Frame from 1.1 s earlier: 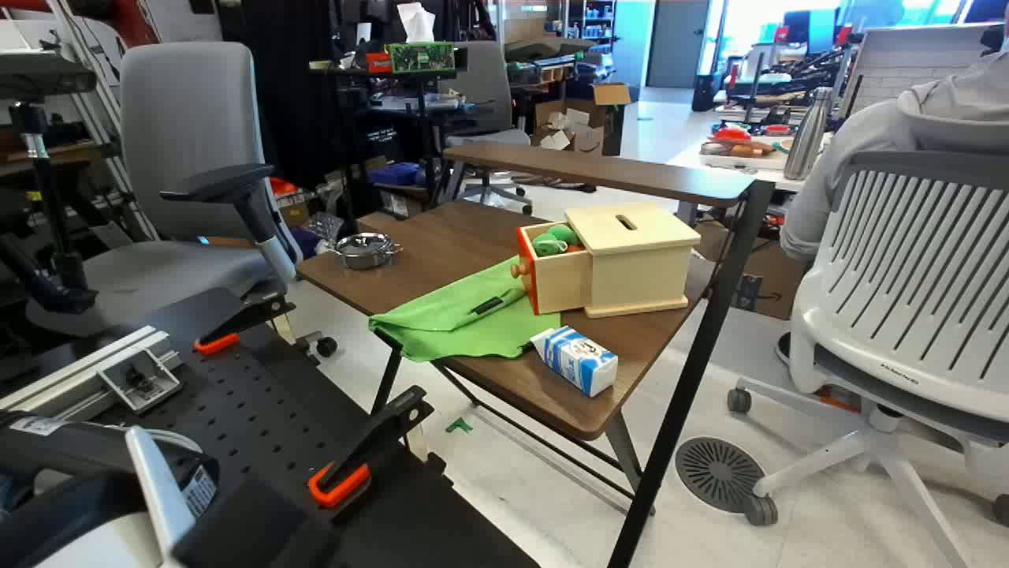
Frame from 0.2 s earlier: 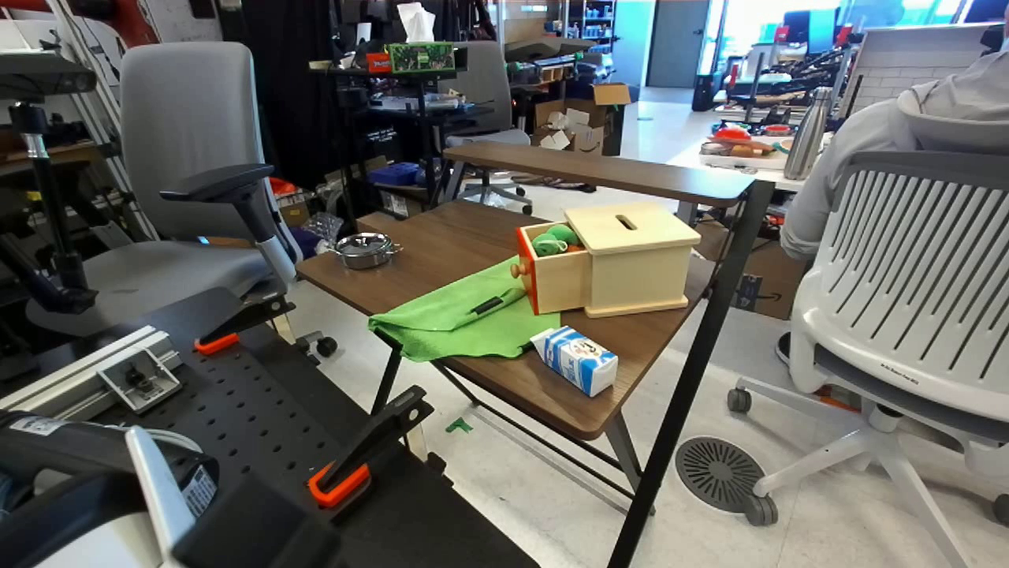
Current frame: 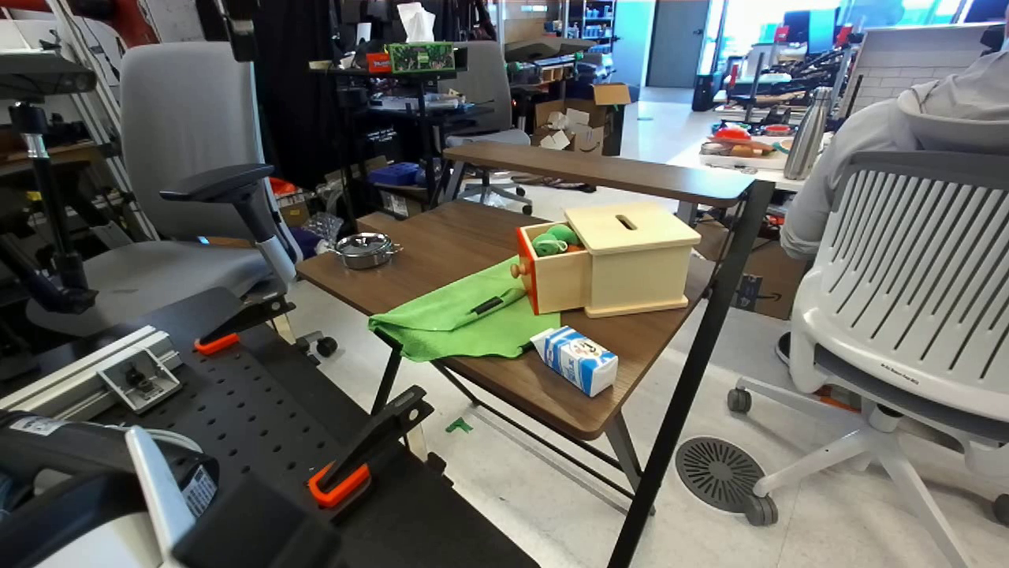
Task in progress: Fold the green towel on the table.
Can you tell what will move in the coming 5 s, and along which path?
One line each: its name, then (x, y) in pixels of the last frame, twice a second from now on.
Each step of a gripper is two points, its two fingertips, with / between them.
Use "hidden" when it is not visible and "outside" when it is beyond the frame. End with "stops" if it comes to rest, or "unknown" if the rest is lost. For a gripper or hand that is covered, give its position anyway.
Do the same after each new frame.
green towel: (467, 319) (467, 319) (467, 319) (467, 319) (467, 319) (467, 319) (467, 319) (459, 310) (445, 295) (431, 280) (427, 268)
gripper: (247, 58)/(218, 39) (305, 152)/(275, 134) (326, 227)/(302, 207) (347, 285)/(330, 261) (378, 304)/(365, 280) (397, 318)/(384, 295) (403, 322)/(395, 308) (400, 315)/(399, 314) (395, 291)/(394, 290) (383, 244)/(382, 243) (387, 204)/(386, 203)

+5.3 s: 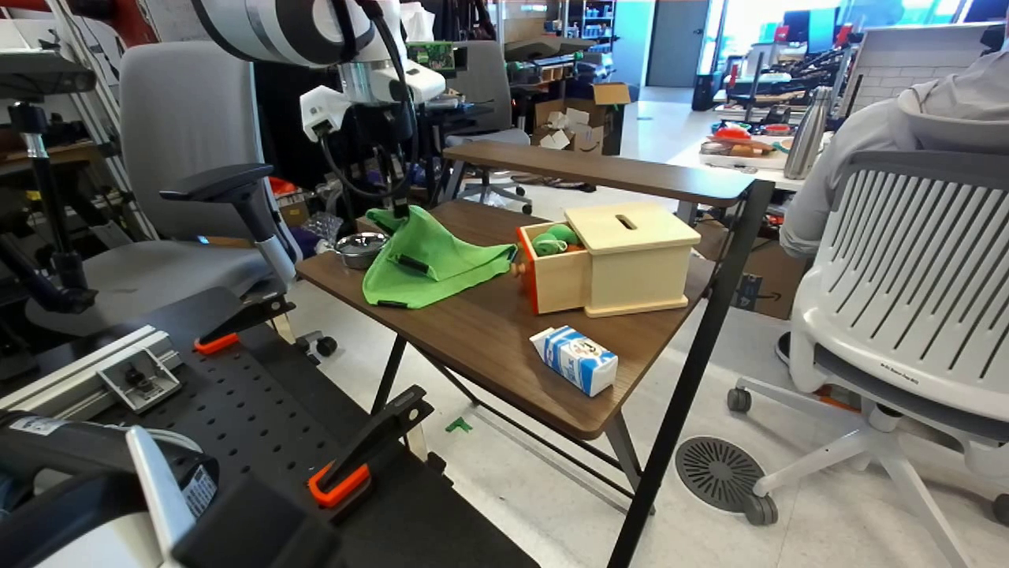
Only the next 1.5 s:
green towel: (426, 262) (435, 273) (430, 285) (425, 294)
gripper: (402, 215)/(402, 214) (406, 266)/(406, 265) (395, 311)/(395, 310) (398, 328)/(396, 313)

